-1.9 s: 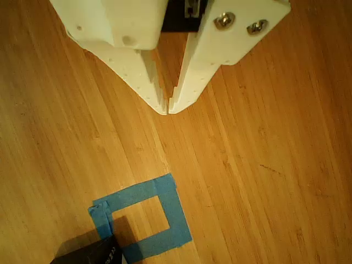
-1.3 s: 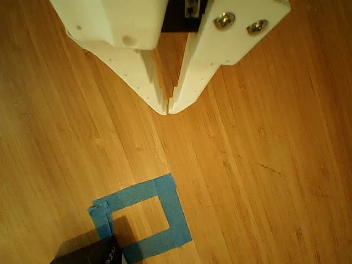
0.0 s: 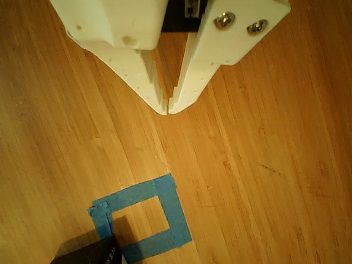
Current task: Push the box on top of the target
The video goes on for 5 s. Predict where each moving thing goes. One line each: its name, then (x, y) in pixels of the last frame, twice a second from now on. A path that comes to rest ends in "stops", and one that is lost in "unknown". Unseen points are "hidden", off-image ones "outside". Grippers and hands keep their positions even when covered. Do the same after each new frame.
black and white box: (93, 262) (134, 256) (153, 230) (158, 193) (160, 156) (159, 122) (156, 87) (156, 56) (157, 44) (159, 49) (164, 57)

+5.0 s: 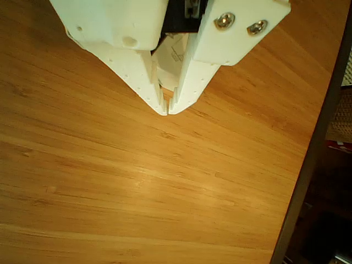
black and white box: (164, 57) (171, 61) (183, 58) (195, 54) (193, 60) (182, 57) (171, 44) (168, 44) (168, 38) (169, 40) (170, 55)

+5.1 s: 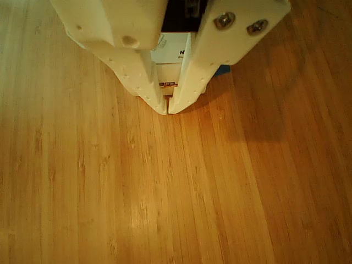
black and white box: (170, 58) (170, 68) (171, 68) (172, 67) (161, 46) (113, 100) (80, 145) (108, 153) (136, 161) (161, 167) (182, 169)

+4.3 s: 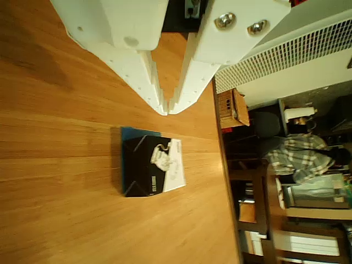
black and white box: (153, 166) (173, 168) (194, 171) (215, 173) stops

